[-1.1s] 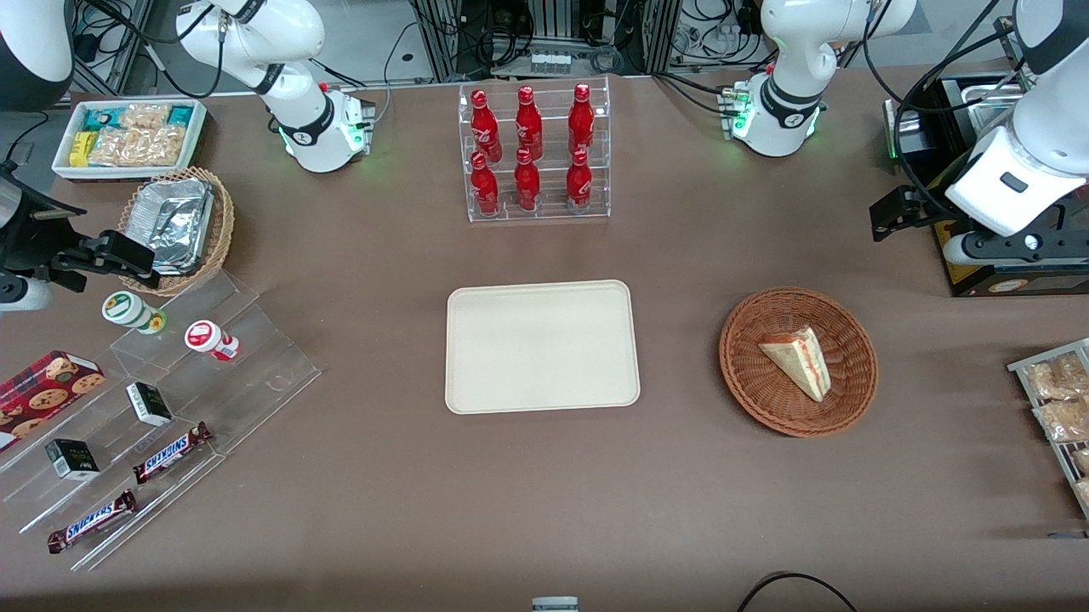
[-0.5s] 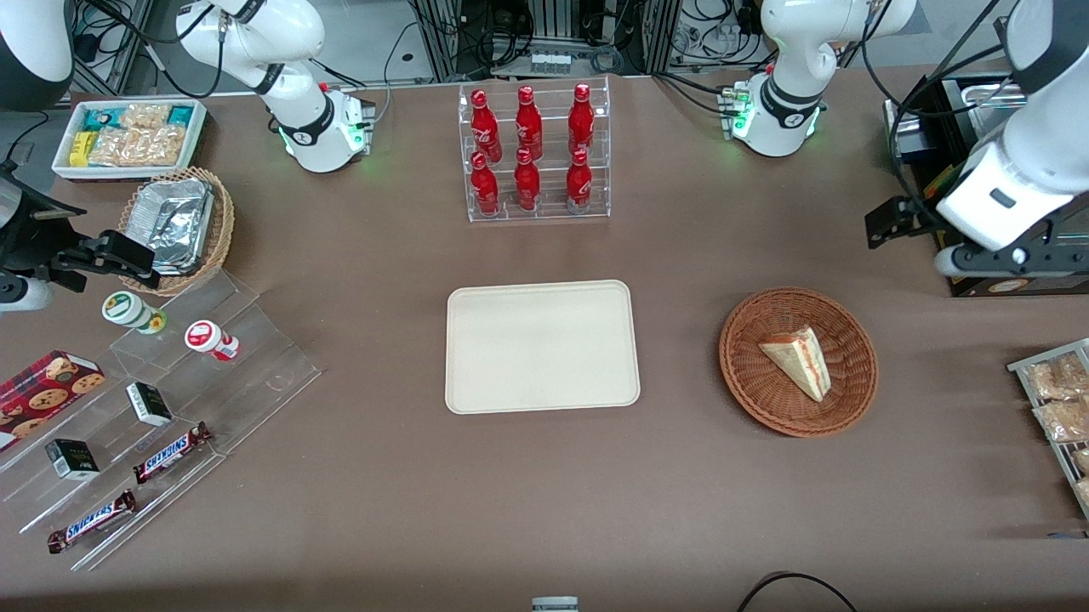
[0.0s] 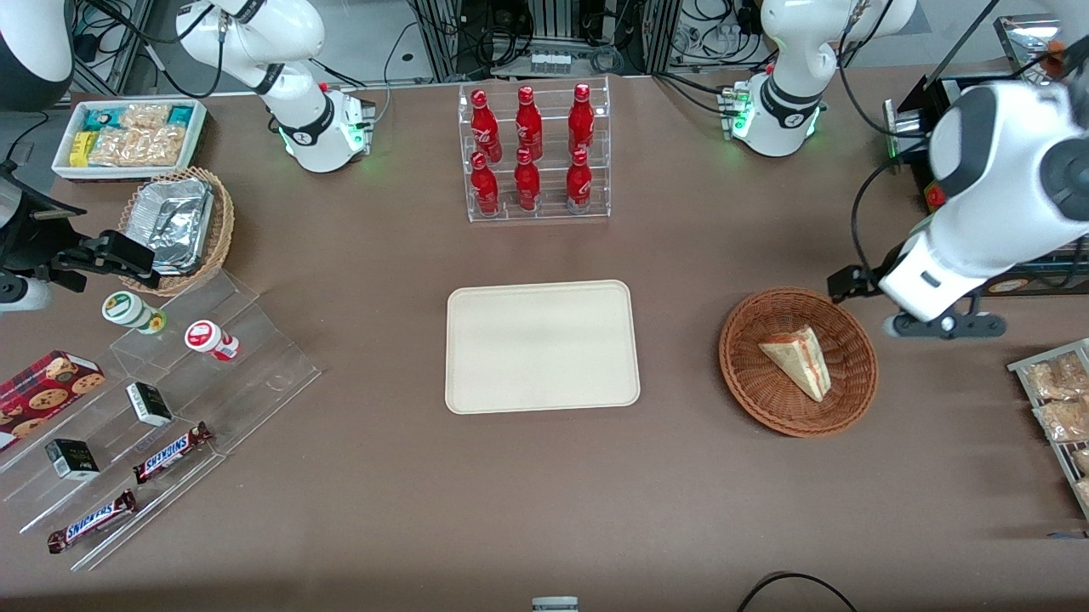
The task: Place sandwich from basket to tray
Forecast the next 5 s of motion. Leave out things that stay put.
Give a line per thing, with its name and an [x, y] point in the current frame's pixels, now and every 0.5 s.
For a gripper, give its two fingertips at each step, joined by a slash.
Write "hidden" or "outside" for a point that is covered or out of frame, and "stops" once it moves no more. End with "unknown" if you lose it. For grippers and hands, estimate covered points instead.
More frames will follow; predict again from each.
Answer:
triangular sandwich: [800, 360] [800, 360] [800, 360] [800, 360] [800, 360] [800, 360] [800, 360] [767, 358] [685, 353] [620, 348] [570, 341]
gripper: [837, 297]/[897, 297] [814, 320]/[869, 319] [805, 335]/[852, 321] [802, 348]/[835, 318] [795, 354]/[828, 325] [784, 362]/[813, 334] [799, 353]/[811, 342] [766, 345]/[776, 341] [679, 338]/[689, 337] [606, 331]/[615, 330] [550, 322]/[560, 321]

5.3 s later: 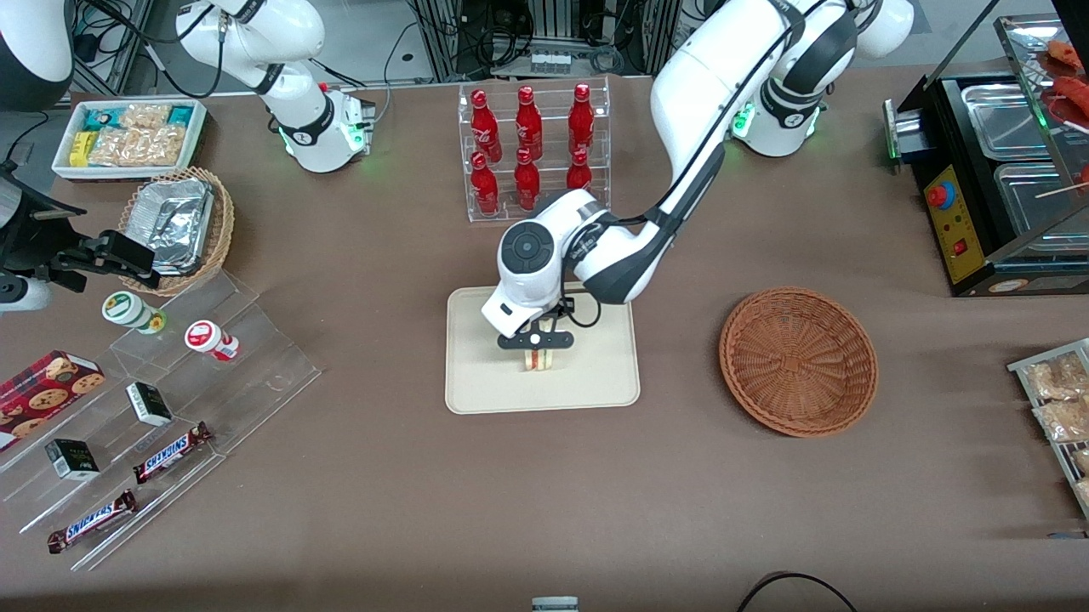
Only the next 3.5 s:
gripper: [535, 320]/[544, 320] [535, 324]/[544, 324] [540, 328]/[549, 327] [521, 331]/[557, 326] [515, 322]/[565, 318] [582, 336]/[637, 337] [733, 347]/[795, 354] [837, 299]/[905, 307]

